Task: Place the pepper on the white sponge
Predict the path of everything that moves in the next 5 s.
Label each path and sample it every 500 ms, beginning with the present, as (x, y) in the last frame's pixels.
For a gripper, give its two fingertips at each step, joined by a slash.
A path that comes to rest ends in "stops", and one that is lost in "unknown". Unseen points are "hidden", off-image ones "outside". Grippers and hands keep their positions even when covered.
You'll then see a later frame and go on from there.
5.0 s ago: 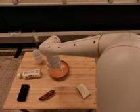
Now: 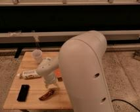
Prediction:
robot's right gripper: (47, 87)/(58, 85) (49, 87)/(55, 86) (45, 87)/(58, 85) (42, 88)/(60, 85) (42, 89)/(60, 86) (40, 92)/(59, 91) (48, 92)/(58, 92) (54, 92)/(56, 92) (52, 92)/(57, 91) (52, 92)/(59, 91) (52, 92)/(59, 91)

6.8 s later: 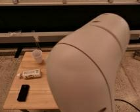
dark red pepper: hidden (62, 83) (68, 84) (73, 86) (78, 87) (84, 89) (89, 90) (91, 91) (91, 92) (91, 93) (91, 94)
robot's right gripper: (56, 79)/(57, 79) (61, 73)/(62, 73) (68, 69)/(69, 69) (77, 68)/(78, 68) (80, 71)/(81, 71) (86, 75)/(87, 75) (87, 78)/(88, 78) (92, 81)/(93, 81) (91, 80)/(92, 80) (90, 82)/(91, 82) (91, 83)/(92, 83)

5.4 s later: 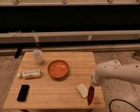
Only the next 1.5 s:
dark red pepper: (91, 95) (90, 91) (88, 87) (86, 87)
robot's right gripper: (89, 83)/(93, 84) (87, 80)/(93, 80) (87, 76)/(88, 76) (83, 77)/(88, 77)

